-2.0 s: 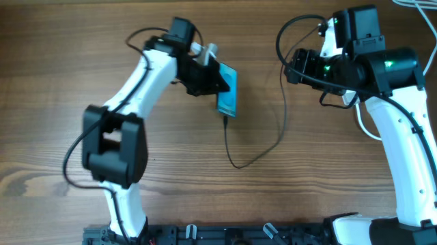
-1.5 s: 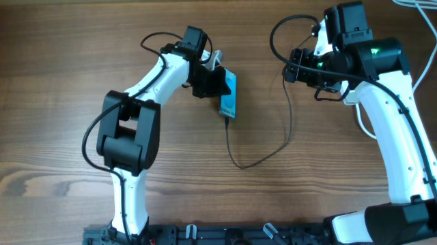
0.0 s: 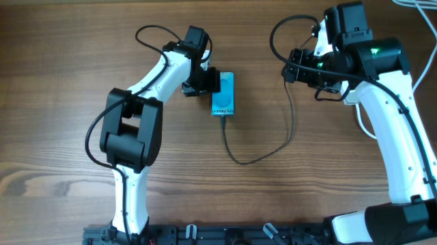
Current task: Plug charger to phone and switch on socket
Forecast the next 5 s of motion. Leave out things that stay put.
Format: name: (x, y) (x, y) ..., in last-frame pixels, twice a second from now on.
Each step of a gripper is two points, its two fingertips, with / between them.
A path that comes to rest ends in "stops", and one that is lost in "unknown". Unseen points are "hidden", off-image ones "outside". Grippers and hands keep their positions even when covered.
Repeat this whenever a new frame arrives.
robot's left gripper: (202, 93)/(220, 91) (173, 51)/(210, 48) (165, 46)/(204, 44) stops
robot's right gripper: (284, 72)/(311, 79) (301, 66)/(332, 79) (393, 32)/(419, 60) (378, 64)/(402, 86) (363, 70)/(384, 93) (358, 69)/(379, 91) (356, 70)/(377, 92) (352, 71)/(374, 93) (390, 57)/(416, 88) (362, 120)/(392, 147) (362, 120)/(392, 148)

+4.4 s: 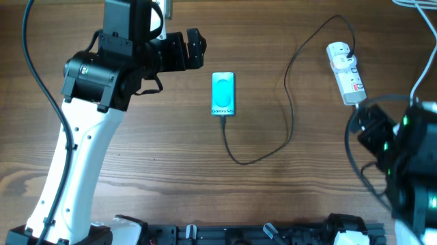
robot's left gripper: (165, 47)/(204, 44) (165, 47)/(204, 44) (165, 47)/(204, 44) (165, 47)/(204, 44) (165, 47)/(204, 44) (165, 47)/(204, 44) (165, 47)/(204, 44) (165, 47)/(204, 44) (165, 47)/(204, 44) (165, 47)/(204, 44) (162, 65)/(200, 62)
robot's right gripper: (362, 112)/(392, 140) (361, 120)/(391, 148) (361, 110)/(394, 133) (323, 125)/(361, 125) (313, 125)/(349, 121) (313, 126)/(350, 123) (319, 125)/(359, 123) stops

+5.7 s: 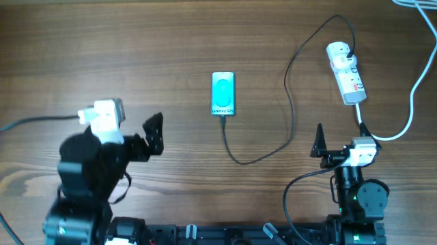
robot's left gripper: (122, 115)/(160, 114) (121, 124)/(157, 126) (114, 123)/(150, 125) (116, 129)/(152, 130) (104, 133)/(140, 128) (107, 132)/(144, 129) stops

